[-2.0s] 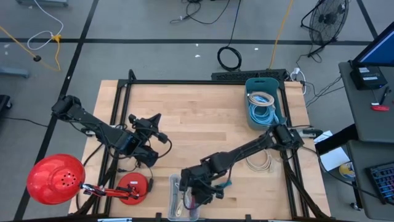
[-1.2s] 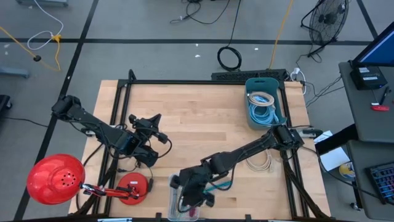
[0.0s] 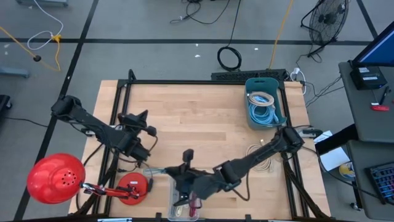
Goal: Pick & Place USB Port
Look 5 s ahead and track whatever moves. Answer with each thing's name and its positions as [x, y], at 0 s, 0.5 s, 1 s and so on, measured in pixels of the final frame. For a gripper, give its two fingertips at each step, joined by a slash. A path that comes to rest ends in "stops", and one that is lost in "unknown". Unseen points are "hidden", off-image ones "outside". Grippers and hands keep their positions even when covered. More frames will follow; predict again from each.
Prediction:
light blue bundled USB cable: [156, 171] [175, 166] [192, 171] [192, 177] [192, 177] [193, 179] [184, 151] [181, 130] [182, 124] stops
robot's left gripper: [146, 110]/[147, 110] [144, 115]/[144, 115] [142, 123]/[142, 123] [141, 139]/[141, 139] [163, 160]/[163, 160] [175, 140]/[175, 140] [181, 137]/[181, 137] [185, 125]/[185, 128] [179, 122]/[179, 128] [180, 122]/[179, 129] [180, 123]/[180, 124]
robot's right gripper: [166, 170]/[166, 169] [186, 162]/[186, 162] [198, 172]/[198, 172] [198, 173]/[198, 173] [199, 174]/[198, 174] [199, 176]/[199, 176] [191, 162]/[191, 162] [186, 123]/[186, 123] [183, 124]/[183, 124] [180, 126]/[180, 125] [182, 123]/[183, 120]

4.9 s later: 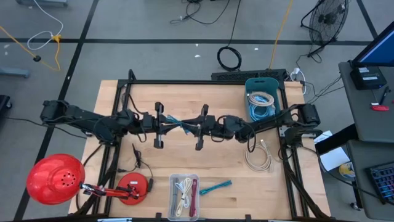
light blue bundled USB cable: [179, 124] [180, 128] [181, 152] [183, 175] [183, 186] hidden hidden hidden [187, 201] stops
robot's left gripper: [180, 123]/[180, 124] [181, 122]/[181, 123] [182, 151]/[182, 152] [187, 178]/[187, 178] [184, 186]/[183, 186] [177, 195]/[177, 195] [177, 198]/[176, 198] [183, 199]/[182, 199] [187, 199]/[182, 203] [189, 196]/[184, 201] [190, 193]/[190, 193]
robot's right gripper: [180, 125]/[181, 123] [189, 118]/[193, 111] [200, 118]/[208, 109] [205, 122]/[211, 113] stops

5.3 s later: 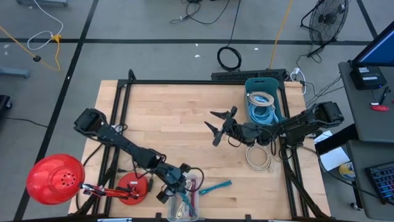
teal bundled USB cable: [215, 187] [215, 187] [215, 187] [215, 187] [215, 187] [215, 187] [215, 187] [215, 187] [209, 183] [201, 177] [193, 172]
robot's left gripper: [185, 193]/[185, 193] [189, 199]/[189, 199] [185, 198]/[185, 198] [193, 188]/[193, 188] [189, 160]/[189, 160] [186, 154]/[186, 155] [186, 154]/[186, 155] [185, 155]/[185, 155] [184, 154]/[184, 155] [180, 145]/[181, 145] [160, 120]/[160, 121]
robot's right gripper: [204, 121]/[210, 112] [204, 122]/[209, 113] [204, 122]/[209, 114] [201, 136]/[203, 126] [221, 190]/[215, 180] [216, 176]/[214, 165] [215, 185]/[212, 175] [216, 188]/[213, 179] [218, 183]/[218, 182] [212, 172]/[212, 172] [198, 172]/[198, 172]

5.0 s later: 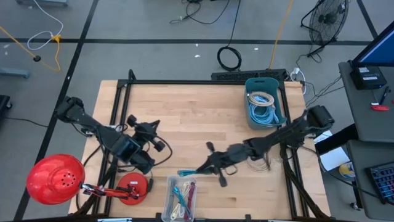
teal bundled USB cable: [193, 172] [185, 195] [198, 212] [191, 210] [184, 207] [182, 205] [182, 205] [186, 205] [187, 203] stops
robot's right gripper: [198, 172]/[198, 172] [188, 188]/[188, 188] [199, 205]/[199, 205] [193, 205]/[193, 205] [186, 203]/[186, 203] [185, 200]/[184, 200] [185, 200]/[184, 200] [186, 200]/[183, 199] [182, 203]/[179, 200] [212, 168]/[210, 162] [245, 156]/[247, 148]

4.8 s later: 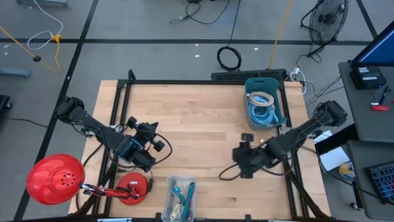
coiled white cable: [259, 158] [259, 158] [259, 158] [258, 159] [257, 160] [257, 161] [256, 162] [250, 157] [241, 152] [237, 117] [267, 72]
robot's right gripper: [233, 159]/[234, 151] [252, 165]/[254, 158] [250, 170]/[251, 162] [249, 172]/[251, 164] [250, 179]/[251, 172] [253, 176]/[255, 168] [258, 171]/[259, 167] [259, 166]/[259, 165] [239, 164]/[239, 164] [226, 130]/[226, 130] [254, 79]/[254, 79]

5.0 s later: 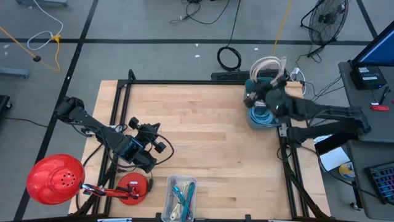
coiled white cable: [267, 72] [264, 90] [262, 102] [263, 105] [263, 107] [263, 109] stops
robot's left gripper: [159, 123]/[160, 124] [159, 123]/[160, 124] [159, 123]/[160, 124] [159, 123]/[160, 124] [159, 123]/[160, 124] [160, 122]/[160, 123] [153, 126]/[153, 126] [138, 126]/[138, 127] [137, 117]/[137, 117] [138, 113]/[138, 113] [138, 112]/[139, 113]
robot's right gripper: [254, 79]/[254, 79] [253, 98]/[253, 98] [254, 108]/[254, 107] [259, 115]/[259, 114] [250, 108]/[253, 105] [235, 100]/[237, 95] [231, 146]/[231, 144] [240, 152]/[240, 152] [248, 138]/[248, 138] [248, 144]/[248, 144] [244, 142]/[244, 142]

